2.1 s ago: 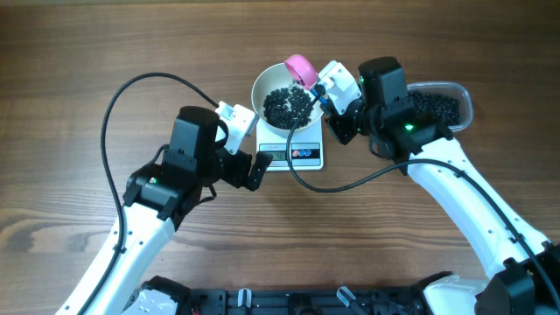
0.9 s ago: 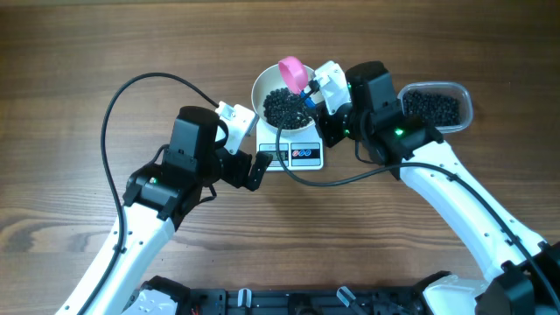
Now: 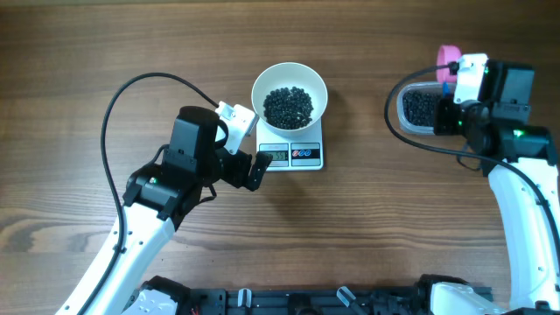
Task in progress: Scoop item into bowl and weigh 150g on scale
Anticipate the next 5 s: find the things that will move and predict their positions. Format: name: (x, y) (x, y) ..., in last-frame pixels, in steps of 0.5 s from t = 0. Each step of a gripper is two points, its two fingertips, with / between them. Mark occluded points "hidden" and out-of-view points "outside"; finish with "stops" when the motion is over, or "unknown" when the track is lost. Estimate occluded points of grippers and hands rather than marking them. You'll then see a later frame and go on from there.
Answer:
pink scoop with blue handle: (448, 71) (448, 88) (455, 97) (457, 105) (444, 109) (452, 107) (454, 107) (446, 111) (440, 113) (434, 112) (430, 111)
robot's right gripper: (443, 104)/(447, 104) (441, 128)/(445, 127) (453, 131)/(458, 130) (456, 132)/(461, 132) (441, 133)/(445, 132) (456, 131)/(460, 131) (454, 131)/(458, 131) (441, 137)/(445, 136) (432, 138)/(436, 138) (428, 142)/(431, 142) (421, 143)/(425, 142)

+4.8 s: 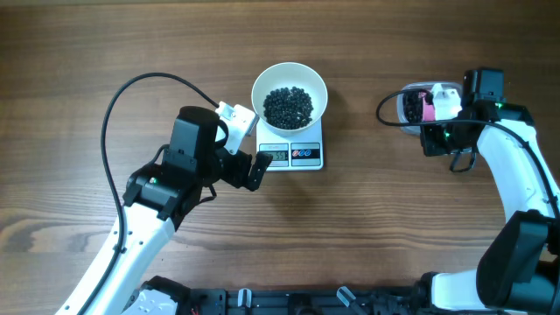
robot's right gripper: (423, 143)/(427, 142) (422, 144)/(426, 143) (426, 143)/(429, 144) (421, 142)/(424, 142) (420, 138)/(423, 139) (420, 133)/(423, 134) (419, 134)/(422, 135) (419, 136)/(422, 137) (416, 134)/(419, 135) stops

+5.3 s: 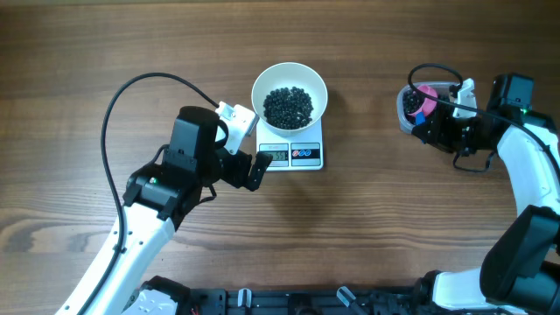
pink scoop with blue handle: (423, 105) (431, 105) (438, 104) (434, 98) (406, 82) (358, 71) (319, 73) (307, 79) (305, 83) stops
robot's right gripper: (414, 131)/(417, 133) (420, 131)/(423, 132) (432, 131)/(434, 133) (432, 123)/(433, 125) (418, 112)/(418, 114) (359, 98)/(359, 99) (324, 108)/(326, 107) (316, 117)/(318, 115) (317, 116)/(319, 115) (314, 119)/(317, 116) (321, 115)/(324, 113)

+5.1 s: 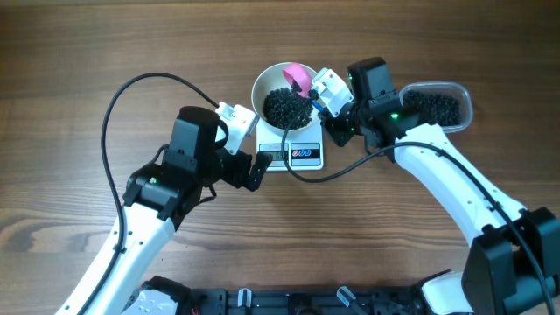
pink scoop with blue handle: (302, 84) (318, 75) (334, 65) (357, 62) (402, 81) (448, 100) (456, 105) (454, 106) (450, 105) (446, 105) (452, 103)
robot's right gripper: (322, 115)/(324, 112) (325, 109)/(327, 105) (321, 108)/(324, 105) (388, 89)/(392, 88) (462, 121)/(466, 121) (457, 136)/(461, 135) (460, 135)/(464, 134) (454, 140)/(458, 139) (446, 142)/(450, 142) (442, 146)/(445, 146) (449, 137)/(453, 137)

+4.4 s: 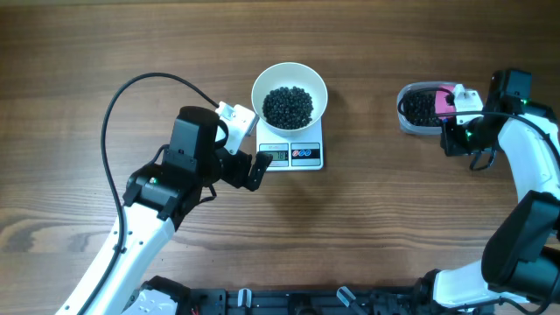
pink scoop with blue handle: (445, 106) (451, 103) (456, 101) (452, 104) (449, 107) (448, 109) (454, 105) (457, 102) (447, 106) (437, 110) (433, 113)
robot's right gripper: (443, 144)/(446, 144) (449, 138)/(452, 138) (449, 138)/(453, 138) (449, 138)/(453, 138) (450, 137)/(451, 137) (450, 136)/(452, 136) (460, 125)/(462, 125) (462, 130)/(464, 130) (446, 133)/(447, 133) (432, 135)/(434, 135) (429, 139)/(431, 139)

